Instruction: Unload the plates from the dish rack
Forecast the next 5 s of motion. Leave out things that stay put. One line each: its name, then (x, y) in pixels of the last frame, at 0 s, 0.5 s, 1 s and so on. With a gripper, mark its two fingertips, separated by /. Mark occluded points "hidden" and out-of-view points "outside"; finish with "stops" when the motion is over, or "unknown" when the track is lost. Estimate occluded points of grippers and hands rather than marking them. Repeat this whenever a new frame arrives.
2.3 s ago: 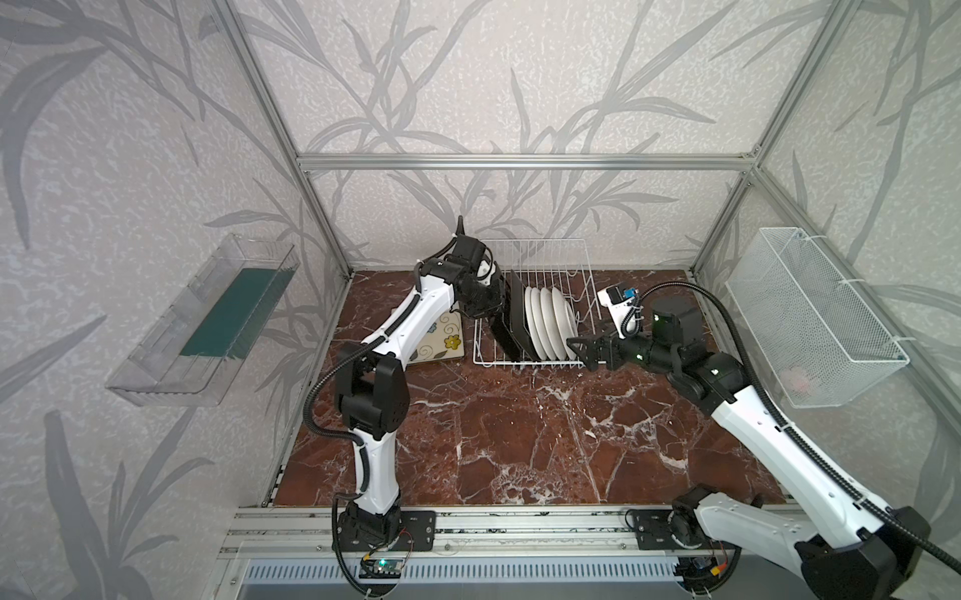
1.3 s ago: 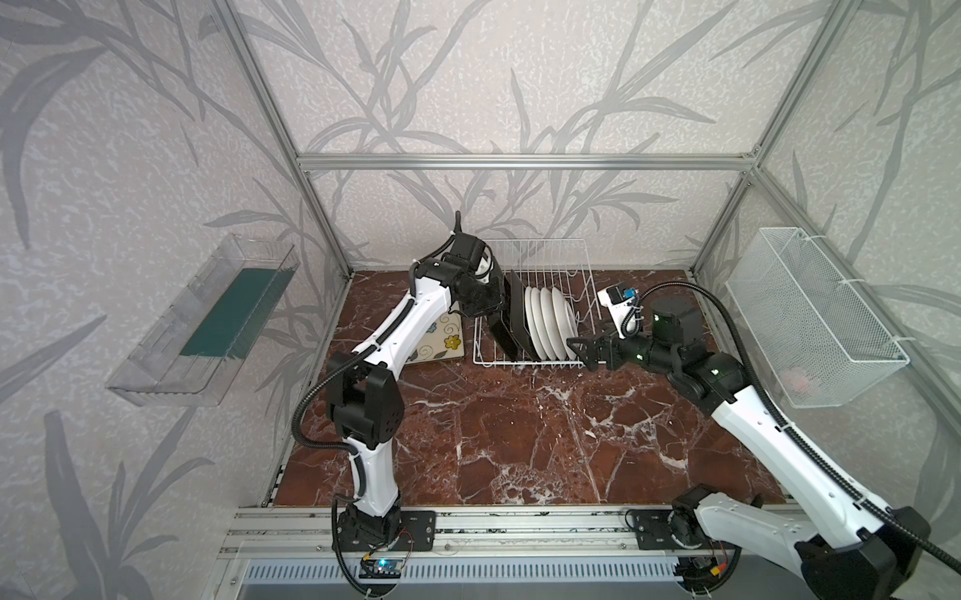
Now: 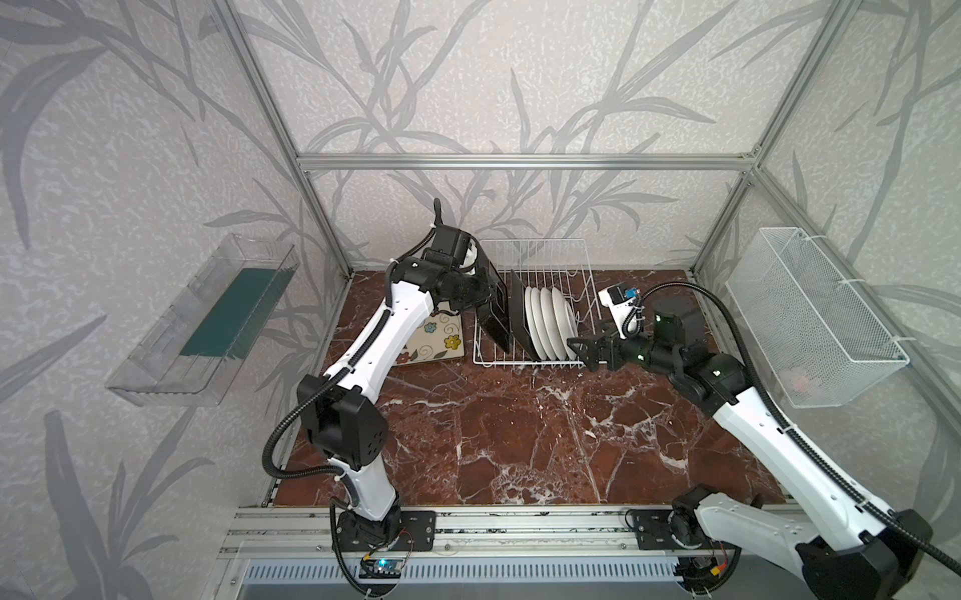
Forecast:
square floral plate: (493, 295) (487, 291) (480, 270) (478, 266) (491, 277) (508, 286) (520, 288) stops
robot's left gripper: (495, 289)/(498, 288) (490, 287)/(494, 286) (486, 271)/(490, 271) (478, 276)/(482, 278) (483, 292)/(487, 296) (494, 297)/(497, 302) (506, 307)/(506, 312) stops
robot's right gripper: (568, 342)/(597, 324) (568, 342)/(598, 325) (567, 337)/(596, 324) (560, 319)/(588, 314) (565, 308)/(591, 313) (576, 288)/(599, 304) (568, 283)/(583, 301) (558, 288)/(570, 305) (547, 291)/(557, 307) (545, 288)/(552, 299) (545, 288)/(549, 296)

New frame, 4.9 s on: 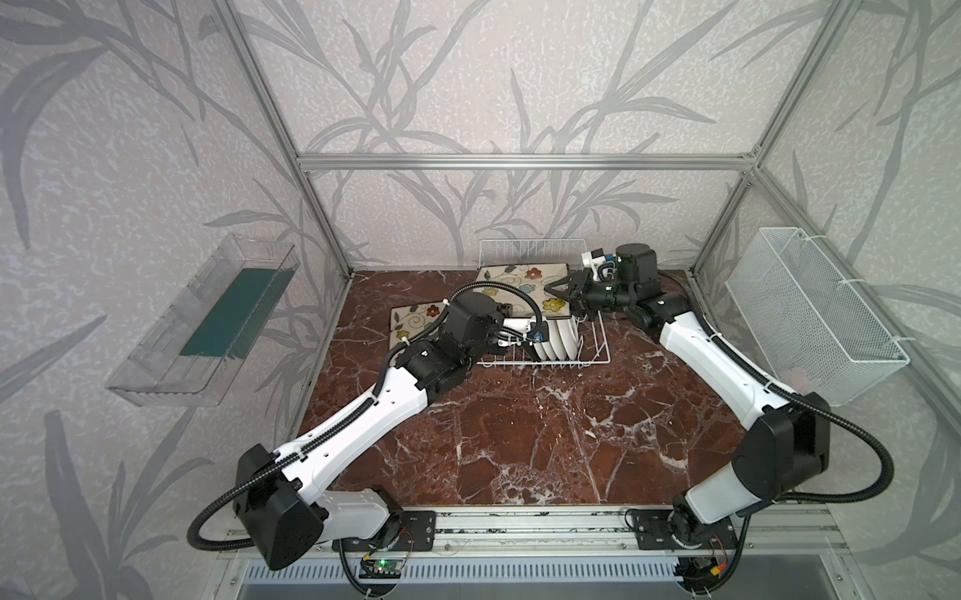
square floral plate: (522, 292) (521, 291) (523, 288) (534, 281) (545, 275) (549, 274) (548, 274) (546, 274) (544, 275) (540, 278) (538, 280)
robot's left gripper: (513, 305)/(513, 309) (511, 305)/(511, 310) (508, 283)/(516, 312) (500, 272)/(516, 309) (468, 266)/(497, 302) (438, 254)/(478, 279) (463, 269)/(492, 278) (483, 275)/(505, 272) (500, 280)/(518, 276) (508, 281)/(520, 276) (513, 280)/(520, 277)
robot's right gripper: (545, 287)/(549, 295) (546, 292)/(548, 297) (547, 288)/(548, 293) (557, 282)/(559, 287) (574, 274)/(575, 279) (577, 274)/(578, 279) (576, 275)/(577, 279) (574, 274)/(575, 278) (572, 273)/(572, 277) (567, 276)/(568, 280) (562, 277)/(562, 280)

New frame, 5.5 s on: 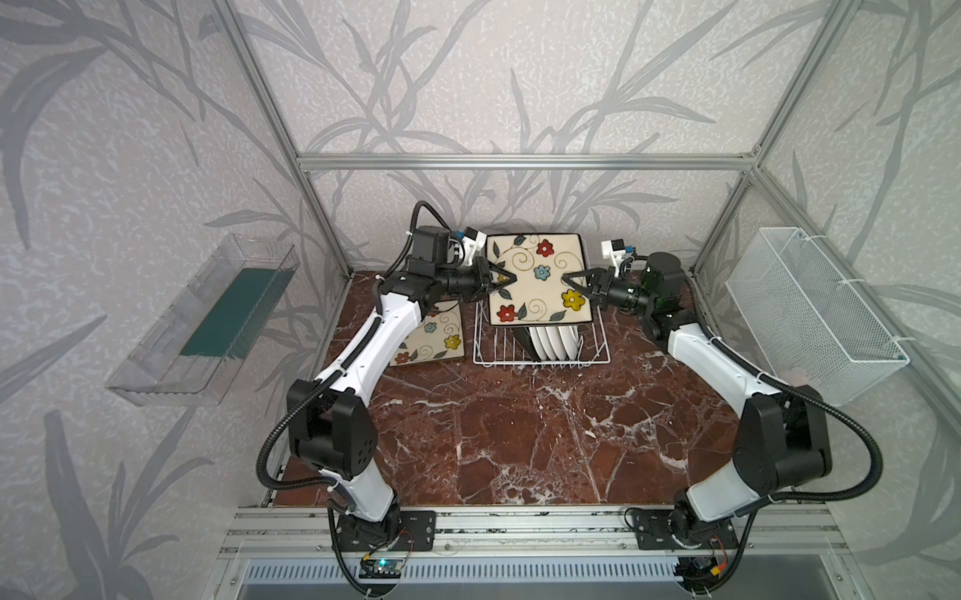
square floral plate: (538, 279) (541, 279) (541, 282) (526, 279) (497, 269) (469, 272) (442, 278) (423, 290) (423, 313) stops
robot's left gripper: (514, 280)/(517, 278) (516, 279)/(518, 277) (516, 281)/(518, 279) (508, 277)/(509, 275) (480, 269)/(482, 267) (438, 251)/(440, 249) (412, 262)/(415, 261) (402, 275)/(406, 274) (408, 298)/(411, 297) stops
robot's right gripper: (563, 277)/(563, 280) (562, 278)/(563, 283) (561, 278)/(563, 287) (566, 269)/(573, 287) (571, 276)/(581, 290) (576, 285)/(589, 296) (579, 294)/(594, 299) (580, 308)/(597, 311) stops

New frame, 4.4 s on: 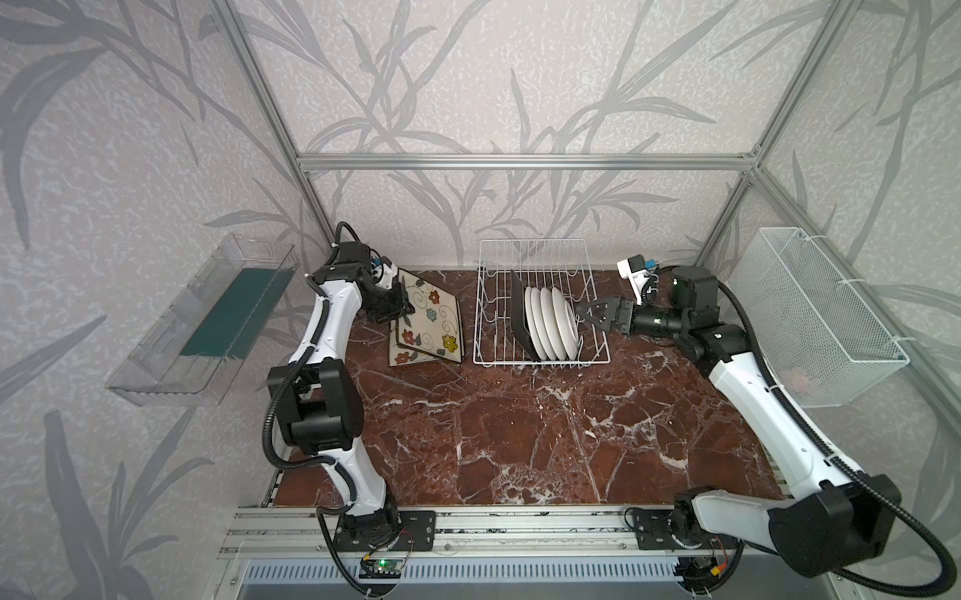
robot's left gripper: (411, 299)/(414, 298) (408, 299)/(411, 297) (406, 307)/(409, 305) (407, 310)/(409, 308) (403, 309)/(407, 306) (398, 318)/(406, 312) (393, 316)/(402, 310) (384, 315)/(395, 307) (378, 298)/(396, 285) (407, 279)/(434, 270) (442, 282)/(469, 277)

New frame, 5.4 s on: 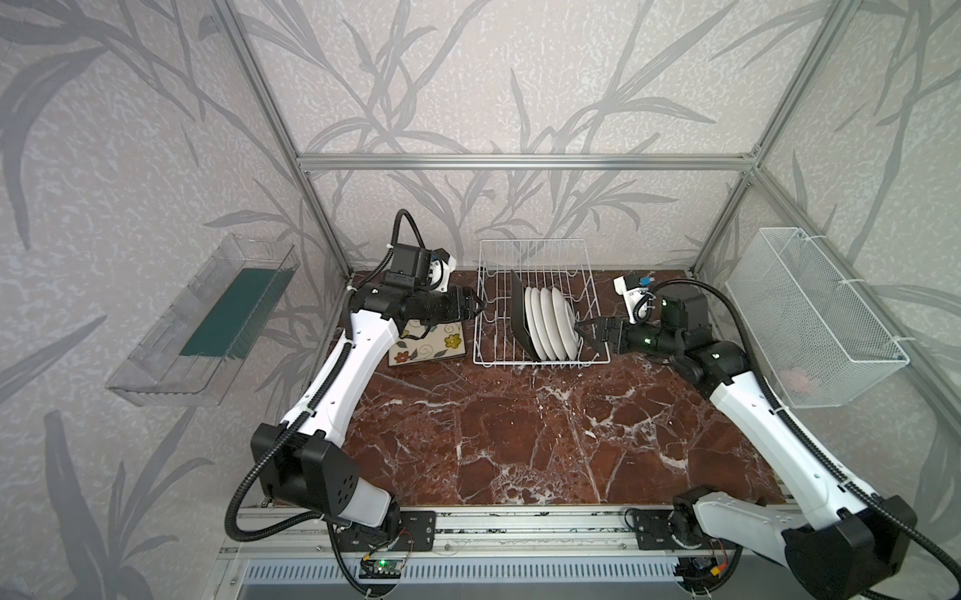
robot's left gripper: (461, 303)/(485, 301) (499, 302)/(520, 302) (512, 304)/(525, 305) (518, 307)/(529, 307) (525, 307)/(531, 306) (528, 307)/(532, 306) (528, 308)/(530, 307) (527, 305)/(530, 304) (525, 301)/(528, 301) (524, 296)/(527, 295) (517, 290)/(520, 290)

